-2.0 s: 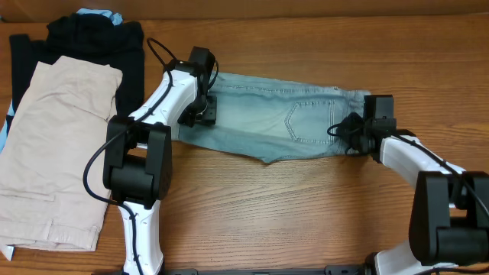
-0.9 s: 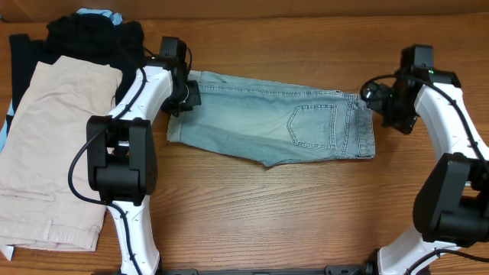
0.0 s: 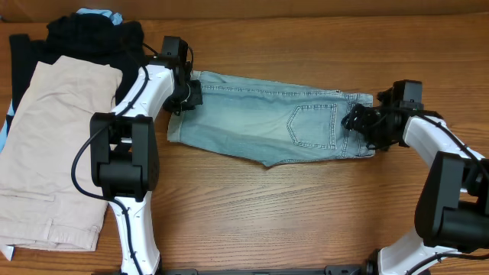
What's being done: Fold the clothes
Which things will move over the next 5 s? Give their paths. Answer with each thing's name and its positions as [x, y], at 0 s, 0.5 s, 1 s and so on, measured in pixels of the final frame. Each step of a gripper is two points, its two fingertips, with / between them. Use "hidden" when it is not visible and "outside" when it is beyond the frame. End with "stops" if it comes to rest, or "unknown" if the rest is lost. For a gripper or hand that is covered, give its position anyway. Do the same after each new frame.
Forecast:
light blue denim shorts: [270, 120] [267, 121] [290, 127] [300, 125] [293, 124] [278, 126] [264, 127] [258, 129] stops
robot's left gripper: [193, 106]/[193, 106] [192, 110]/[192, 110] [210, 120]/[210, 120] [219, 113]/[219, 113] [219, 118]/[219, 117] [220, 117]/[220, 117] [220, 117]/[220, 117] [220, 117]/[220, 117] [194, 100]/[197, 99] [172, 88]/[187, 84] [171, 89]/[188, 84]
robot's right gripper: [342, 123]/[363, 136] [347, 134]/[348, 135] [377, 123]/[379, 124] [382, 114]/[384, 115] [379, 97]/[381, 98] [318, 99]/[320, 99] [268, 109]/[271, 109] [235, 122]/[256, 125] [276, 102]/[304, 110] [286, 144]/[286, 144] [303, 143]/[303, 143]

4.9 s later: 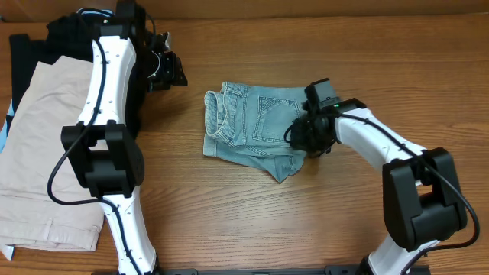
light blue denim shorts: [258, 128] [258, 128] [260, 128] [270, 130] [326, 121] [359, 96] [372, 86] [371, 86] [371, 81] [380, 67] [387, 57]
robot's left gripper: [172, 88]/[188, 85] [162, 89]/[189, 83] [158, 87]/[186, 81] stops
robot's right gripper: [297, 145]/[297, 145] [264, 121]/[288, 124] [216, 144]/[248, 138] [228, 146]/[256, 146] [303, 113]/[330, 127] [347, 49]/[357, 67] [377, 68]/[399, 93] [357, 116]/[379, 133] [364, 109]/[371, 119] [368, 90]/[370, 100] [374, 72]/[372, 89]

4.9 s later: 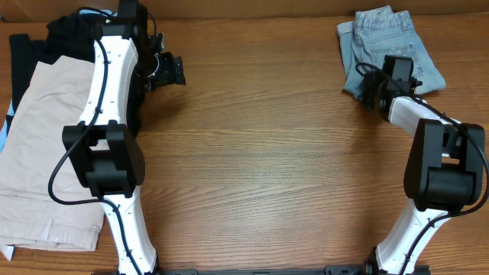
robot's left gripper: [157, 90]/[185, 84] [155, 91]/[187, 83] [155, 90]/[187, 83] [155, 90]/[187, 83] [155, 90]/[187, 83] [155, 90]/[187, 83] [155, 90]/[187, 83] [155, 90]/[187, 83] [155, 90]/[187, 83] [155, 90]/[187, 83] [159, 58]/[202, 59]
robot's right gripper: [371, 78]/[371, 90] [375, 58]/[379, 90] [455, 5]/[464, 38] outside outside [443, 98]/outside [361, 144]/[404, 139] [353, 155]/[391, 155] stops

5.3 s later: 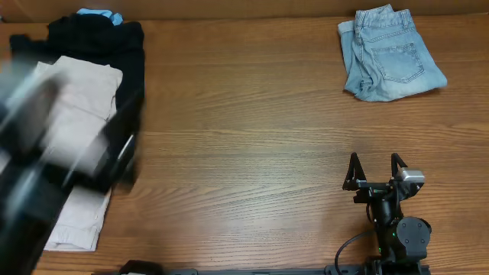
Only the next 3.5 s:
robot's left gripper: [63, 100]/[134, 114] [33, 156]/[111, 163] [125, 134]/[172, 146] [126, 155]/[169, 159] [127, 164]/[167, 164] stops

